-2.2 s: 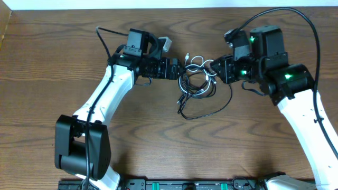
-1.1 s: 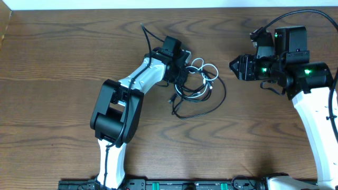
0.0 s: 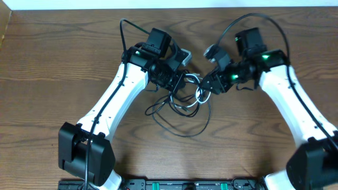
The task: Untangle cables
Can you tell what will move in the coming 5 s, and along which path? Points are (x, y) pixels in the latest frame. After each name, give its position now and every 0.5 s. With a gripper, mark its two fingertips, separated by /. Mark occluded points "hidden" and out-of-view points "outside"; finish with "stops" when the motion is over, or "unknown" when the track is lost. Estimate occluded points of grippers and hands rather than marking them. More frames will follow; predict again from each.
white cable: (193, 94) (192, 96) (192, 97) (195, 91) (199, 86) (198, 87) (194, 92) (192, 94) (192, 94) (192, 90) (192, 88)
robot's right gripper: (200, 86)/(208, 78) (200, 90)/(206, 83) (200, 93)/(204, 88) (201, 94)/(201, 94) (219, 72)/(219, 72) (271, 52)/(271, 52) (237, 62)/(250, 60) (205, 87)/(215, 76) (205, 86)/(210, 80) (199, 82)/(207, 73) (198, 75)/(198, 75)

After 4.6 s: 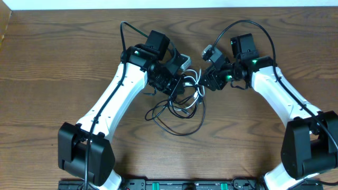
black cable: (180, 107) (180, 107) (180, 106) (176, 99) (178, 98) (179, 98) (182, 94) (185, 89) (196, 81) (204, 77) (204, 77)
white cable: (192, 90) (193, 88) (193, 89) (188, 81) (188, 80) (190, 80) (191, 72) (192, 63) (198, 55) (201, 56) (207, 55)
robot's left gripper: (182, 91)/(183, 92) (182, 91)/(183, 92) (182, 90)/(183, 91) (177, 79)/(178, 80) (178, 79)/(180, 80) (180, 80)/(181, 80) (180, 80)/(181, 80) (179, 80)/(182, 80) (176, 81)/(184, 81) (176, 78)/(186, 80) (191, 73)/(202, 75)
robot's right gripper: (198, 81)/(205, 72) (198, 75)/(199, 74) (209, 79)/(215, 79) (201, 73)/(214, 79) (197, 62)/(207, 68) (194, 62)/(201, 67) (192, 59)/(196, 63) (185, 39)/(185, 39) (208, 31)/(208, 31) (196, 54)/(196, 54) (209, 49)/(209, 49)

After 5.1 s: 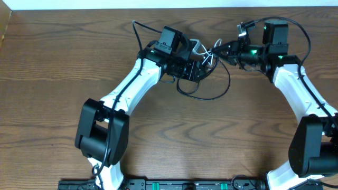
black cable: (203, 78) (203, 77) (203, 77) (201, 76) (199, 76) (202, 79) (205, 83) (205, 85) (204, 85) (201, 86) (192, 89)
white cable: (208, 54) (210, 56) (210, 56) (206, 55) (200, 53) (203, 54) (205, 53) (204, 55) (202, 59) (201, 60) (200, 65)
robot's left gripper: (196, 71)/(206, 74) (203, 64)/(213, 67) (203, 63)/(208, 64) (204, 63)/(205, 63) (198, 64)/(198, 64) (205, 67)/(206, 67) (208, 60)/(209, 60) (207, 62)/(207, 62) (207, 62)/(208, 62) (207, 65)/(208, 65) (202, 62)/(203, 62)
robot's right gripper: (213, 52)/(213, 52) (213, 57)/(213, 57) (215, 56)/(215, 56) (218, 50)/(218, 50) (253, 32)/(253, 32) (230, 53)/(235, 56) (215, 57)/(224, 60) (212, 56)/(221, 59) (209, 55)/(217, 58) (207, 58)/(213, 60) (205, 70)/(210, 72)

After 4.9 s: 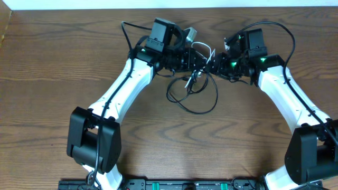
black cable: (193, 89) (186, 92) (182, 95) (180, 97) (180, 97) (180, 97) (180, 97) (179, 97) (179, 98) (179, 105) (175, 107)
white cable: (201, 62) (197, 76) (196, 82) (193, 84) (193, 84) (192, 85) (191, 85) (191, 86) (190, 88) (187, 86) (181, 88)
robot's left gripper: (204, 63)/(205, 63) (197, 60)/(198, 59) (187, 60)/(187, 60) (189, 67)/(189, 67) (188, 68)/(189, 68) (188, 68)/(188, 68) (187, 69)/(188, 69) (187, 69)/(188, 69) (187, 70)/(187, 70) (178, 77)/(178, 77) (171, 84)/(172, 84)
robot's right gripper: (206, 68)/(211, 70) (206, 79)/(211, 81) (205, 82)/(210, 83) (207, 74)/(216, 77) (210, 72)/(215, 77) (204, 79)/(208, 84) (206, 76)/(209, 80) (206, 71)/(211, 79) (197, 81)/(198, 83) (202, 79)/(202, 79) (228, 65)/(228, 65)

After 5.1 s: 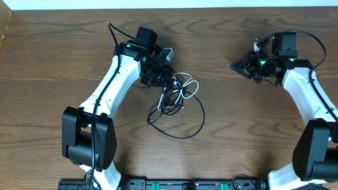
robot's right gripper: (232, 67)/(232, 67) (205, 71)/(213, 75) (185, 80)/(192, 84) (186, 82)/(189, 84) (190, 78)/(190, 78) (228, 64)/(228, 64) (209, 67)/(216, 71) (184, 74)/(191, 78) (186, 77)/(186, 77) (223, 74)/(223, 74) (217, 72)/(221, 75)

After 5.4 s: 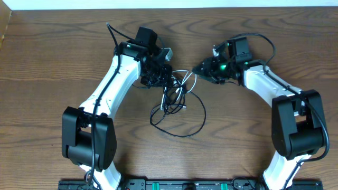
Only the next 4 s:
black cable: (175, 106) (175, 106) (178, 102) (181, 97) (181, 97) (180, 98) (180, 98) (180, 98) (177, 99)
white cable: (178, 85) (177, 84) (177, 79) (176, 74) (176, 74) (176, 76) (176, 76) (176, 77) (175, 79)
robot's right gripper: (193, 70)/(198, 74) (181, 70)/(184, 73) (183, 51)/(183, 51) (216, 26)/(216, 26) (195, 54)/(196, 55) (182, 69)/(185, 72) (187, 73)/(191, 76) (182, 76)/(186, 79) (182, 82)/(182, 82)

